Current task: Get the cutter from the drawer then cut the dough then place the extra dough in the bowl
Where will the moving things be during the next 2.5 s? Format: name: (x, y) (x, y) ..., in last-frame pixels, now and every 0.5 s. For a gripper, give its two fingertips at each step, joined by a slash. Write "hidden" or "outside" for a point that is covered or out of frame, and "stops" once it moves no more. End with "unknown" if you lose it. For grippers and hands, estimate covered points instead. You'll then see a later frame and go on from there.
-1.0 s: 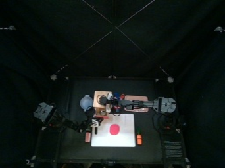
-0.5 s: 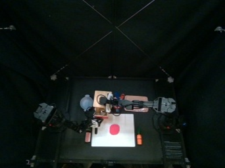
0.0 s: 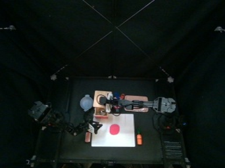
metal ring cutter: (103, 113) hidden (103, 113) (105, 114) (110, 116) (114, 119)
left gripper: (99, 122)/(102, 125) (97, 126)/(97, 129) (94, 125)/(93, 130) (92, 124)/(92, 130) stops
right gripper: (107, 100)/(106, 106) (105, 110)/(105, 114) (104, 110)/(104, 114) (106, 112)/(105, 115) (110, 114)/(110, 117) (114, 117)/(114, 119)

